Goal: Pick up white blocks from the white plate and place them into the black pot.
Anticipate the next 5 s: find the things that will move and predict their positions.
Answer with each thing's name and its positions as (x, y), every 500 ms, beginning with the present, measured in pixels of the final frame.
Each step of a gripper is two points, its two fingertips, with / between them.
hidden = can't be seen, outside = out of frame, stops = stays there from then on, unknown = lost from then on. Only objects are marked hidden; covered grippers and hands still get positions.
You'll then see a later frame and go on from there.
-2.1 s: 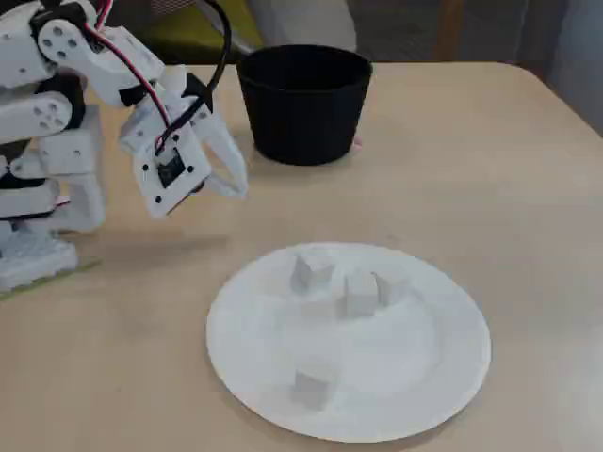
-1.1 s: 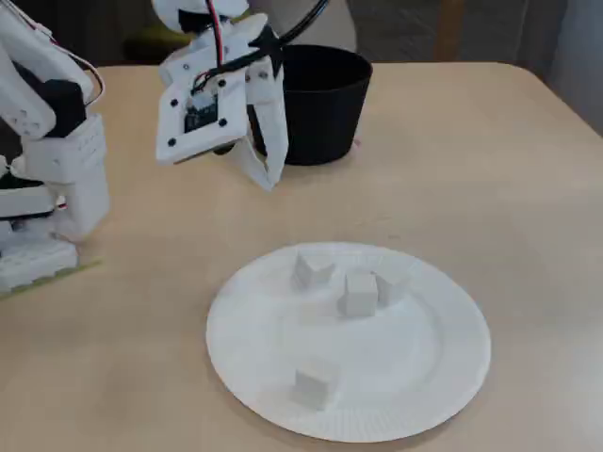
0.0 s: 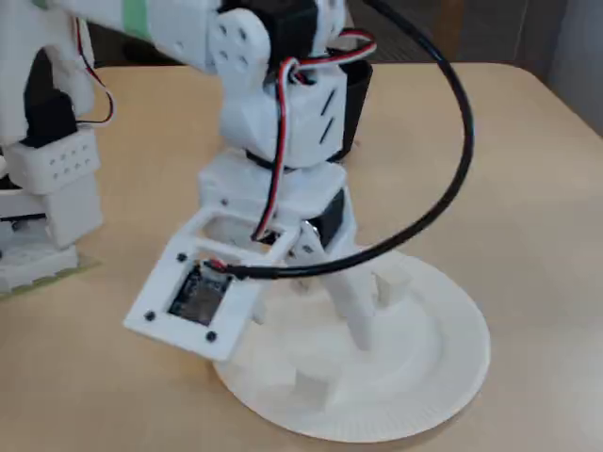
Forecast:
white block: (317, 384) (314, 382) (339, 350) (421, 257) hidden (291, 24) hidden hidden hidden hidden hidden
gripper: (264, 320)/(359, 352) (277, 365)/(355, 392) (307, 391)/(331, 399) (459, 122)/(481, 108) (332, 15)/(344, 0) (293, 60)/(306, 45) (328, 91)/(331, 89) (359, 183)/(359, 183) (347, 229)/(347, 229) (287, 222)/(310, 217) (267, 232)/(326, 225)

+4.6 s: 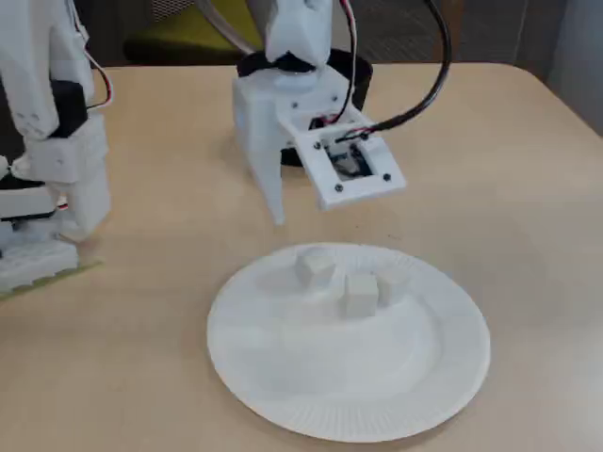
white block: (315, 268) (315, 268) (315, 268) (308, 269) (308, 207) (314, 104) (319, 1) hidden hidden hidden hidden
gripper: (284, 224)/(326, 215) (264, 238)/(319, 233) (276, 247)/(326, 241) (265, 262)/(322, 259) (287, 273)/(307, 271) (387, 172)/(407, 162) (312, 6)/outside (278, 55)/(287, 42) (311, 65)/(320, 54) (343, 194)/(343, 194) (340, 233)/(407, 253)

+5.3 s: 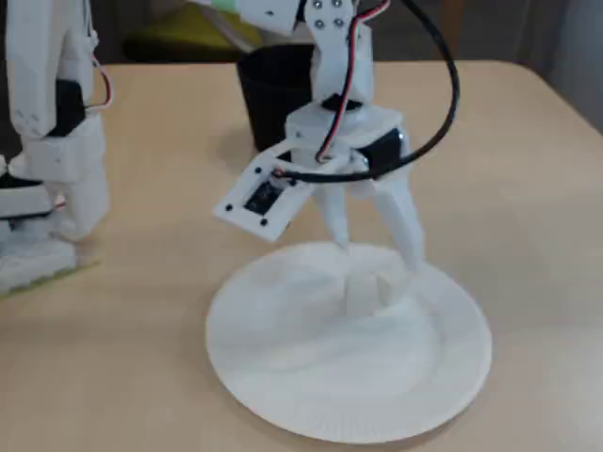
white block: (391, 283) (391, 283) (392, 282) (520, 228) hidden hidden (305, 42) hidden hidden hidden hidden
gripper: (346, 245)/(412, 272) (351, 268)/(410, 297) (383, 291)/(401, 298) (511, 244)/(534, 236) outside (351, 17)/outside (306, 64)/(312, 50) (301, 68)/(321, 19) (366, 117)/(366, 117) (335, 250)/(336, 249) (325, 282)/(402, 275)

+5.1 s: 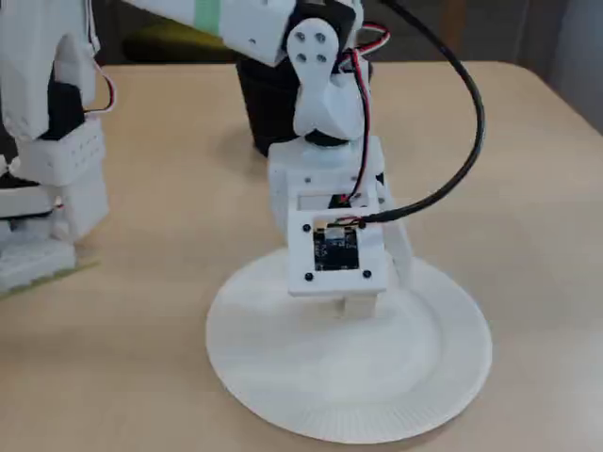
white block: (359, 297) hidden (432, 259) hidden hidden (287, 41) hidden hidden hidden hidden hidden
gripper: (322, 285)/(398, 282) (332, 310)/(360, 310) (414, 278)/(436, 271) outside outside (290, 55)/(297, 41) (286, 61)/(312, 7) outside (291, 34)/(291, 34) (249, 186)/(250, 186) (243, 195)/(243, 195)

